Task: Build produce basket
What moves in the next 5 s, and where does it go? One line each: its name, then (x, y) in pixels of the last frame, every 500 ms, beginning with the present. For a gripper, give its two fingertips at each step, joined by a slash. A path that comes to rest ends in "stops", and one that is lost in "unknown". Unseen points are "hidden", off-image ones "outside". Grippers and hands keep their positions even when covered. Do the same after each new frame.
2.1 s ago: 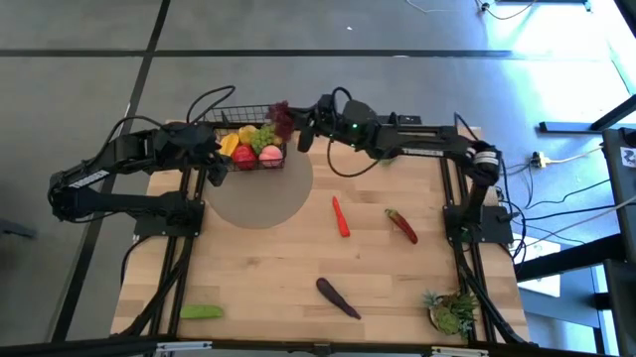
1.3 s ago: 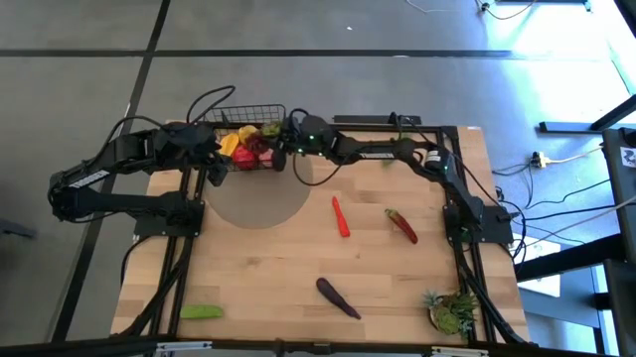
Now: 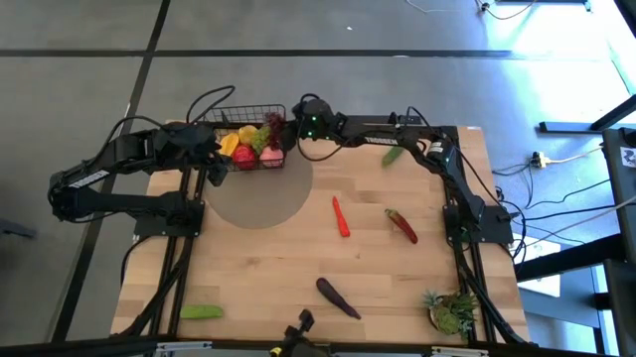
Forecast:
robot's left gripper: (223, 146)/(232, 157) (223, 147)/(232, 158) (217, 169)/(224, 180) (214, 182)/(217, 195) stops
robot's right gripper: (279, 126)/(281, 124) (277, 125)/(282, 121) (276, 127)/(278, 119) (302, 158)/(302, 149) (345, 175)/(346, 165) (354, 188)/(360, 181) (343, 200)/(351, 196) (335, 207)/(341, 204) (335, 208)/(342, 205) (336, 219)/(343, 216) (337, 220)/(344, 217)

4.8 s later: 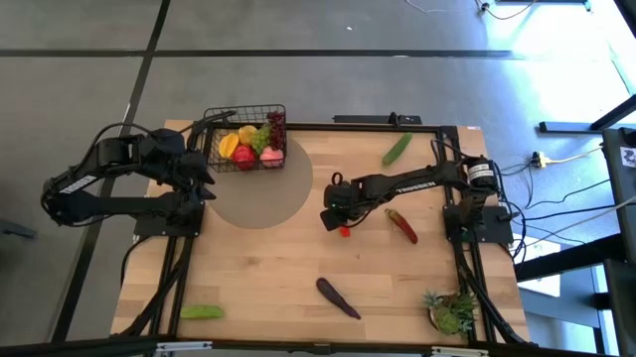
orange-red carrot: (341, 217) (344, 218) (337, 212) (316, 192) (296, 171) (279, 155) (279, 155) (278, 155) (278, 155) (277, 156) (268, 154)
robot's left gripper: (217, 183)/(217, 196) (217, 183)/(217, 196) (216, 182)/(218, 195) (231, 169)/(233, 182) (256, 145)/(259, 160) (275, 143)/(279, 158) (275, 143)/(279, 156) (279, 149)/(283, 159) (283, 153)/(284, 158) (281, 159)/(281, 159) (265, 146)/(266, 147)
robot's right gripper: (338, 220)/(345, 217) (338, 224)/(345, 221) (330, 215)/(331, 214) (305, 183)/(306, 182) (294, 160)/(295, 158) (292, 160)/(292, 158) (292, 160)/(292, 158) (292, 160)/(292, 158) (292, 160)/(292, 158) (288, 168)/(291, 159) (293, 155)/(297, 144)

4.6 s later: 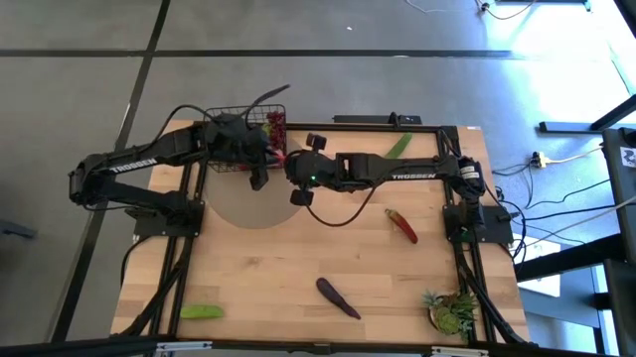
orange-red carrot: (276, 156) (266, 154) (256, 152) (245, 150) (247, 159) (242, 163) stops
robot's left gripper: (280, 158)/(280, 158) (256, 143)/(257, 143) (238, 144)/(239, 145) (245, 149)/(246, 150) (253, 155)/(253, 156) (252, 156)/(255, 159) (252, 154)/(255, 159) (251, 152)/(254, 157) (247, 149)/(251, 154) (242, 183)/(244, 189) (221, 220)/(220, 226)
robot's right gripper: (288, 168)/(291, 158) (292, 154)/(296, 143) (290, 148)/(294, 137) (290, 148)/(294, 137) (290, 147)/(294, 136) (290, 147)/(294, 136) (290, 147)/(294, 136) (292, 143)/(297, 132) (308, 136)/(313, 125) (342, 178)/(345, 167) (354, 197)/(356, 186)

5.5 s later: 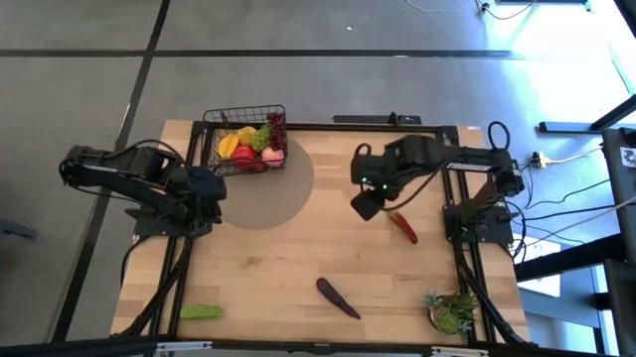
dark red chili pepper: (402, 225) (402, 225) (402, 225) (405, 227) (405, 227) (405, 227) (405, 228) (404, 228) (411, 232) (418, 235) (418, 235)
robot's right gripper: (370, 206)/(378, 199) (391, 210)/(398, 203) (388, 209)/(394, 202) (389, 215)/(395, 208) (388, 216)/(393, 210) (389, 215)/(392, 210) (388, 215)/(392, 210) (390, 215)/(393, 210) (390, 212)/(390, 212) (373, 201)/(373, 201) (387, 214)/(389, 210)

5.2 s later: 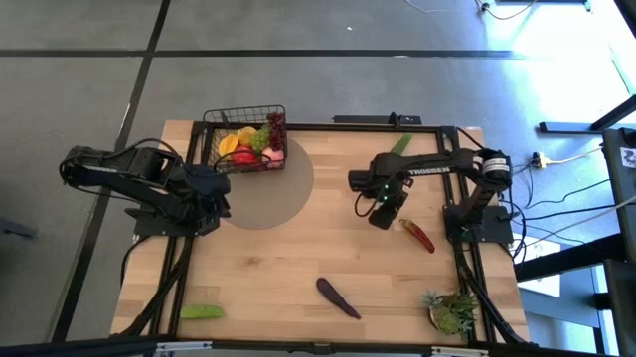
dark red chili pepper: (418, 235) (418, 235) (421, 235) (416, 230) (400, 219) (366, 187) (324, 164) (293, 158) (281, 158) stops
robot's left gripper: (231, 210)/(231, 216) (231, 208)/(232, 215) (231, 208)/(232, 215) (231, 208)/(232, 215) (232, 208)/(232, 215) (238, 205)/(239, 212) (240, 201)/(240, 208) (254, 169)/(256, 177) (261, 157)/(264, 165) (268, 158)/(270, 166) (271, 161)/(272, 168)
robot's right gripper: (393, 219)/(397, 211) (404, 227)/(408, 220) (406, 229)/(411, 222) (405, 225)/(406, 225) (389, 213)/(389, 213) (352, 185)/(352, 185) (314, 155)/(314, 155) (290, 143)/(290, 143) (281, 147)/(281, 146) stops

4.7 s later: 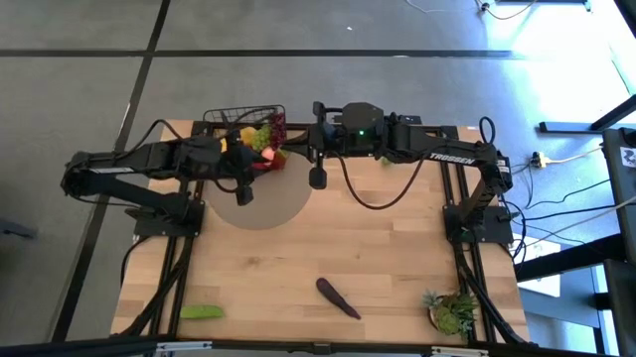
dark red chili pepper: (278, 160) (278, 160) (282, 161) (284, 161) (286, 161) (288, 162) (289, 163) (290, 163) (288, 162) (276, 155) (248, 137)
robot's left gripper: (270, 160)/(271, 168) (273, 161)/(275, 169) (282, 163)/(283, 171) (283, 162)/(285, 170) (287, 161)/(288, 169) (292, 165)/(293, 173) (294, 167)/(296, 175) (295, 170)/(295, 170) (293, 173)/(293, 173) (281, 170)/(281, 170) (254, 148)/(254, 148)
robot's right gripper: (280, 146)/(280, 146) (280, 146)/(280, 146) (280, 145)/(280, 145) (280, 146)/(280, 146) (280, 146)/(280, 146) (280, 146)/(280, 146) (280, 146)/(280, 146) (280, 146)/(280, 145) (280, 150)/(281, 142) (283, 158)/(283, 141) (289, 156)/(290, 139)

